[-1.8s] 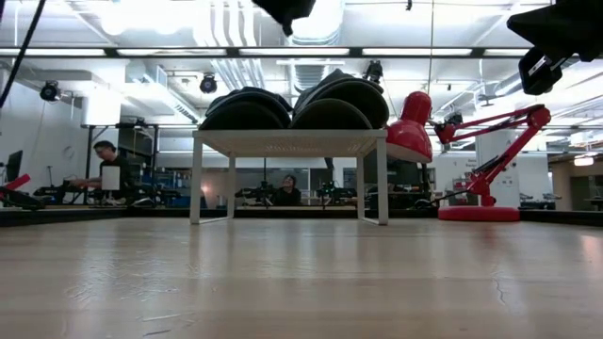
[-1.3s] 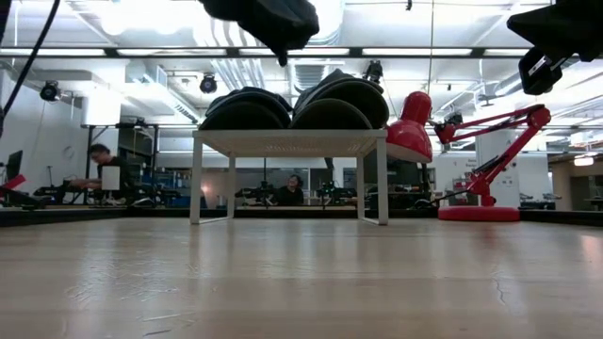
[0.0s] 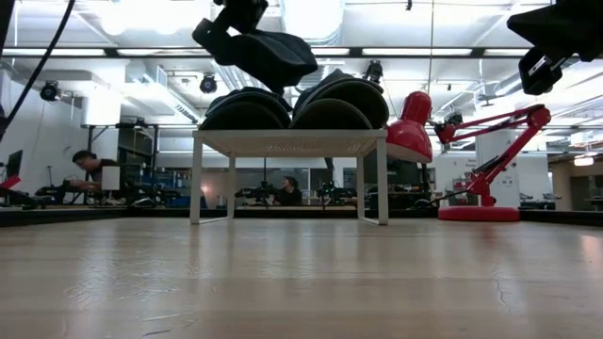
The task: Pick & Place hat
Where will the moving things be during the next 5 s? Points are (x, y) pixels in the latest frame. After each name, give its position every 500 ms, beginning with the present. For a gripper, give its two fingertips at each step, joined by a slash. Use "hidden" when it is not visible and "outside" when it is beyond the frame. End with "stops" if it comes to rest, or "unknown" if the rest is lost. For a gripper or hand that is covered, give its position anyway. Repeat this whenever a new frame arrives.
dark blue cap: (268, 57) (268, 63) (269, 69) (268, 78) (266, 86) stops
robot's left gripper: (246, 30)/(246, 30) (246, 33)/(246, 33) (247, 43)/(247, 43) (247, 45)/(247, 44) (244, 47)/(248, 38) (239, 23)/(246, 12) (269, 17)/(277, 9) (263, 58)/(272, 53) (258, 81)/(268, 77) (249, 90)/(259, 87) (243, 74)/(251, 71)

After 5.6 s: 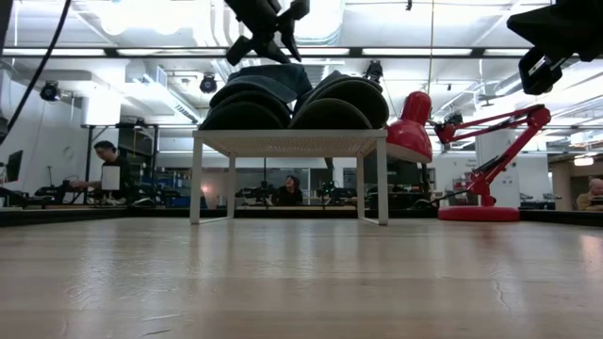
robot's left gripper: (290, 57)/(297, 52) (287, 65)/(294, 61) (276, 74)/(283, 71) (269, 79)/(276, 76) (268, 32)/(275, 28) outside (205, 12)/(210, 5) (178, 51)/(181, 43) (164, 47)/(165, 40) (170, 90)/(170, 82) (166, 119)/(167, 112)
robot's right gripper: (510, 22)/(510, 22) (505, 28)/(505, 28) (503, 30)/(503, 30) (503, 29)/(503, 29) (503, 27)/(503, 27) (503, 30)/(503, 30) (503, 30)/(503, 30) (532, 4)/(532, 4) outside outside (556, 10)/(556, 10)

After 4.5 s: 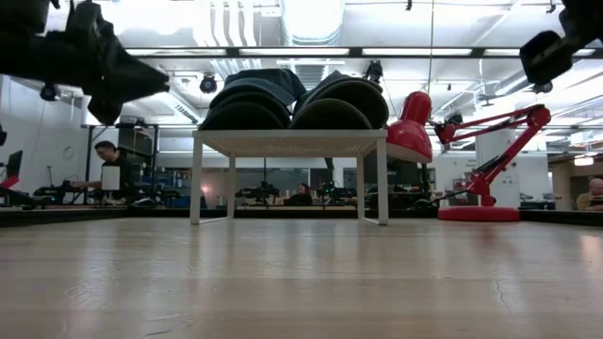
robot's left gripper: (170, 90)/(170, 82) (166, 119)/(167, 112) (166, 127)/(167, 120) (166, 128)/(166, 122) (165, 122)/(165, 115) stops
robot's right gripper: outside (556, 10)/(556, 10) (538, 21)/(538, 21) (521, 41)/(521, 41) stops

